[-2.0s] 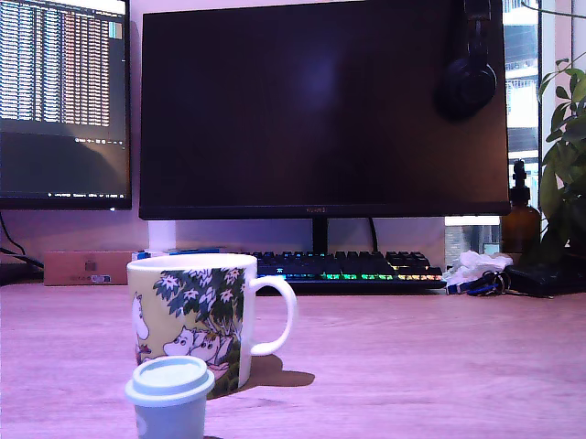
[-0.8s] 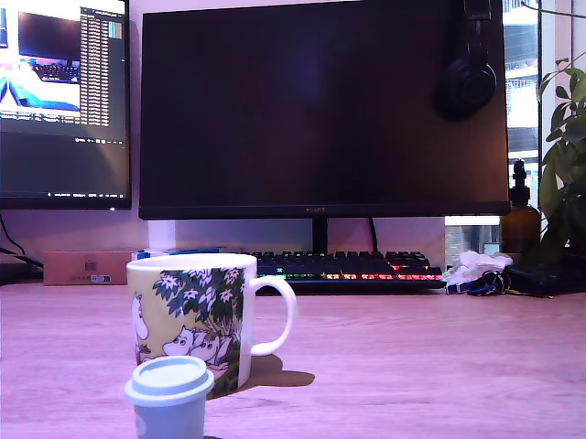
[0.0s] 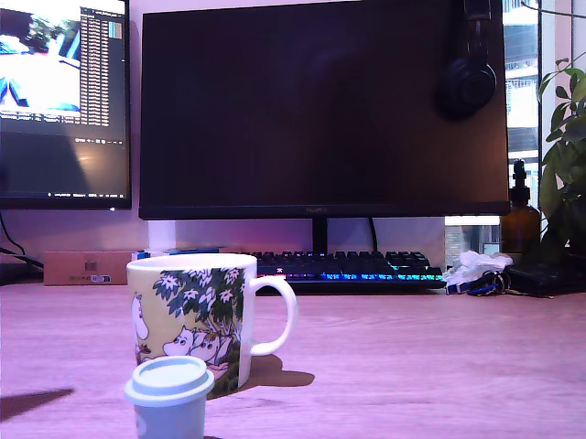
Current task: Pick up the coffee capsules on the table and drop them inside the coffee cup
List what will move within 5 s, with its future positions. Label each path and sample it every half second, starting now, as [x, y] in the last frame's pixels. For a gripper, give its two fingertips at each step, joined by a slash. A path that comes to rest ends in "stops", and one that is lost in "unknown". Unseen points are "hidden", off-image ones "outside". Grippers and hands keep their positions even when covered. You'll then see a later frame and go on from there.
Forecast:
gripper: outside [13, 192]/[13, 192] [35, 218]/[35, 218] [51, 232]/[51, 232] [48, 246]/[48, 245] [67, 263]/[79, 239] [45, 318]/[66, 303] [47, 337]/[74, 326] [106, 355]/[143, 360] [157, 375]/[203, 388] [157, 436]/outside

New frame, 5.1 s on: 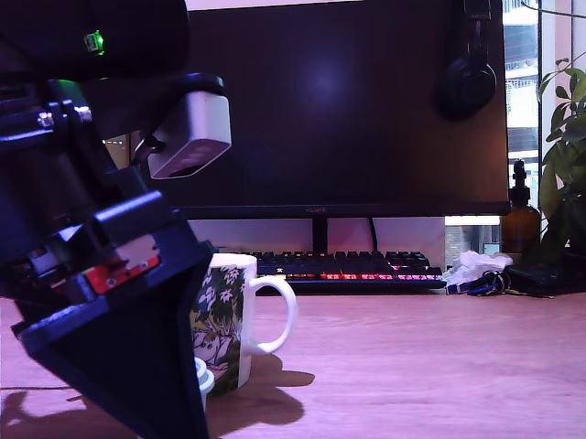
light blue coffee capsule: [170, 402] [168, 401] [196, 362] [270, 251] [220, 171] [171, 180] [172, 183] [169, 192] hidden hidden hidden
pale pink coffee capsule: hidden hidden hidden hidden hidden hidden hidden hidden hidden [103, 344] [136, 313]
gripper: [158, 436]/outside outside [197, 396]/[226, 404] [276, 282]/[308, 275] [224, 196]/[249, 184] [173, 200]/[194, 192] [175, 206]/[195, 195] [172, 215]/[192, 204] [165, 221]/[198, 201] [176, 198]/[186, 192] [150, 173]/[150, 172]

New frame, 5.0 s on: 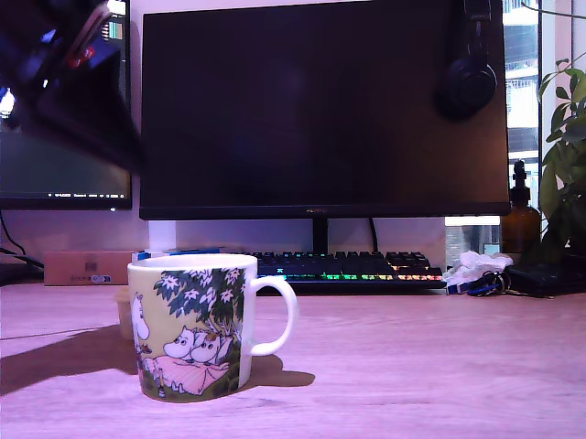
gripper: [150, 173]/[150, 172] [124, 178]/[125, 178] [79, 194]/[79, 194] [48, 217]/[48, 217] [54, 219]/[55, 219] [32, 286]/[32, 286] [28, 288]/[29, 288] [30, 307]/[58, 307] [31, 315]/[74, 316] [40, 310]/[82, 312] [69, 330]/[107, 336]

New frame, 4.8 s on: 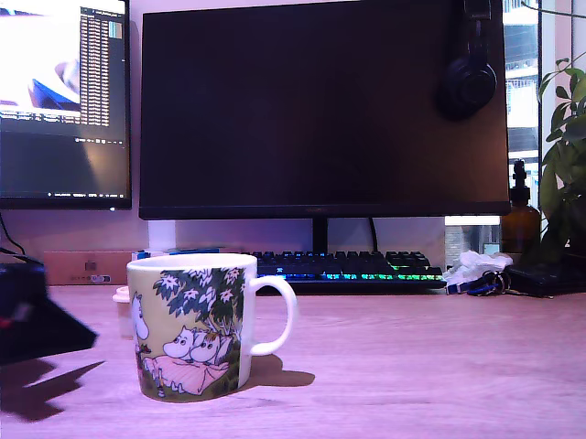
pale pink coffee capsule: [136, 313] hidden hidden hidden hidden [131, 274] [95, 175] [110, 163] [179, 167] [180, 189] [181, 207]
gripper: [50, 335]/[89, 340] [87, 340]/[124, 347] [121, 332]/[155, 338] [142, 327]/[167, 331] [153, 330]/[167, 331] [147, 303]/[160, 302] [115, 205]/[129, 200] [127, 192]/[140, 183] [198, 199]/[211, 189] [200, 240]/[214, 232] [197, 243]/[210, 237]

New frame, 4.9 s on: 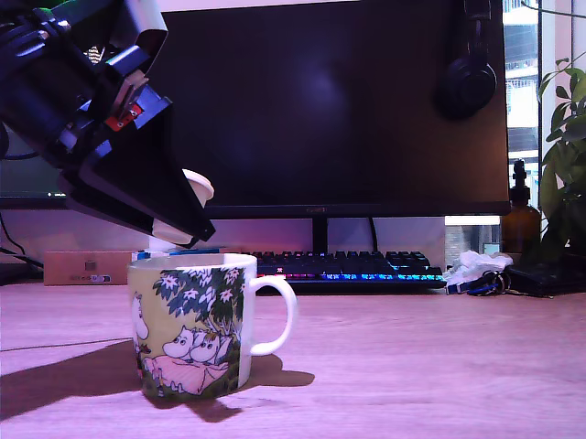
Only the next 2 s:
gripper: [197, 243]/[210, 237] [186, 250]/[207, 241] [183, 252]/[212, 239] [202, 230]/[205, 229] [139, 168]/[139, 168]

